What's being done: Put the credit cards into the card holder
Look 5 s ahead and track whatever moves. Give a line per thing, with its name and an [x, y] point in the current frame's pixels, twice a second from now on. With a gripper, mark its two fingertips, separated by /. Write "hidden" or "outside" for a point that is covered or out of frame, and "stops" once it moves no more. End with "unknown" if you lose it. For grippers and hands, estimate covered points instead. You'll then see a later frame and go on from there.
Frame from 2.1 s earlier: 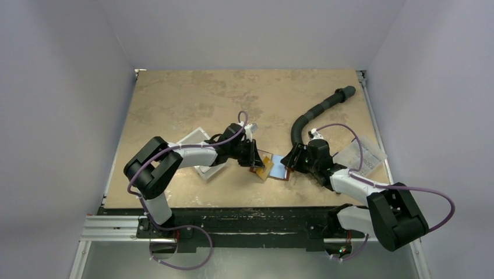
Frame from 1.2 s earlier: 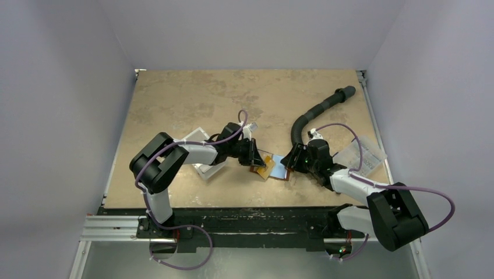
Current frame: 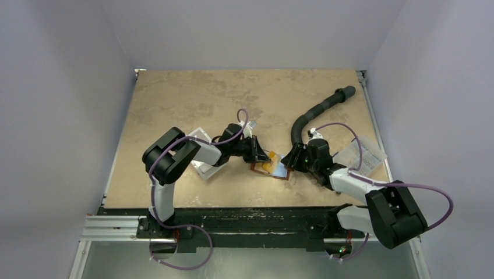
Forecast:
yellow credit card: [269, 163] [268, 164] [267, 165] [266, 165] [266, 164] [266, 165] [266, 167] [266, 170] [271, 172] [276, 174] [278, 174]
robot's left gripper: [269, 160]/[270, 160] [270, 163]/[271, 162] [265, 162]/[272, 162] [268, 163]/[269, 163] [268, 164]/[268, 164] [267, 163]/[267, 163] [268, 167]/[270, 166] [263, 164]/[270, 164] [269, 170]/[276, 171] [270, 170]/[277, 172] [273, 169]/[280, 171]

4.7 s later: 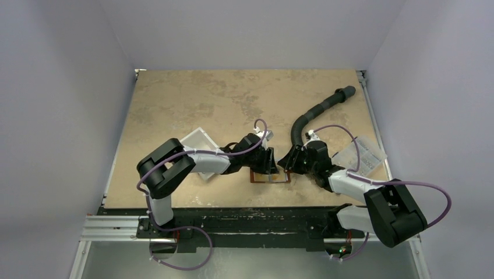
robot's left gripper: [271, 170]/[278, 171] [268, 164]/[277, 167] [252, 170]/[263, 174] [251, 170]/[263, 174] [256, 168]/[262, 170] [266, 166]/[273, 168] [265, 168]/[273, 170] [264, 169]/[272, 171] [267, 171]/[274, 173] stops
robot's right gripper: [278, 163]/[285, 165] [279, 165]/[288, 167] [280, 167]/[293, 170] [280, 167]/[292, 170] [274, 164]/[287, 166] [277, 167]/[292, 169] [274, 170]/[291, 171] [281, 169]/[295, 170] [282, 169]/[297, 172] [277, 170]/[293, 171] [287, 168]/[295, 170]

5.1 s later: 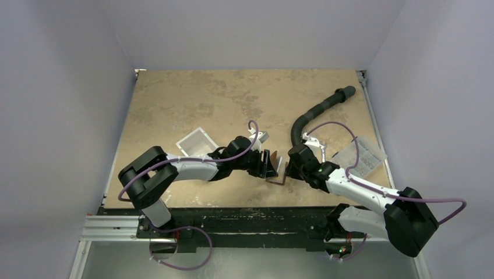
robot's left gripper: [270, 172]/[277, 174] [278, 175]/[285, 177] [283, 179]/[288, 181] [269, 174]/[277, 177] [266, 172]/[272, 175] [266, 173]/[271, 175] [273, 176]/[275, 177] [270, 182]/[271, 182] stops
robot's right gripper: [287, 169]/[294, 171] [291, 173]/[296, 174] [291, 172]/[295, 174] [274, 169]/[277, 170] [277, 169]/[286, 170] [283, 172]/[290, 173] [285, 170]/[290, 172] [287, 171]/[288, 171] [286, 172]/[288, 173] [287, 172]/[287, 172] [278, 169]/[278, 169]

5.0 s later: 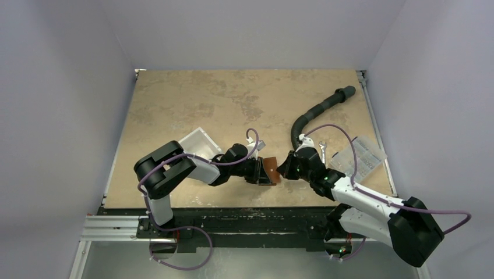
robot's left gripper: [271, 182]/[272, 182] [270, 180]/[272, 181] [272, 159]/[273, 160] [266, 165]/[266, 165] stops
robot's right gripper: [278, 169]/[278, 169] [275, 168]/[275, 168] [275, 169]/[275, 169] [273, 170]/[273, 170] [270, 170]/[270, 170] [268, 170]/[269, 170] [266, 169]/[267, 169] [268, 160]/[273, 159] [268, 168]/[277, 167] stops

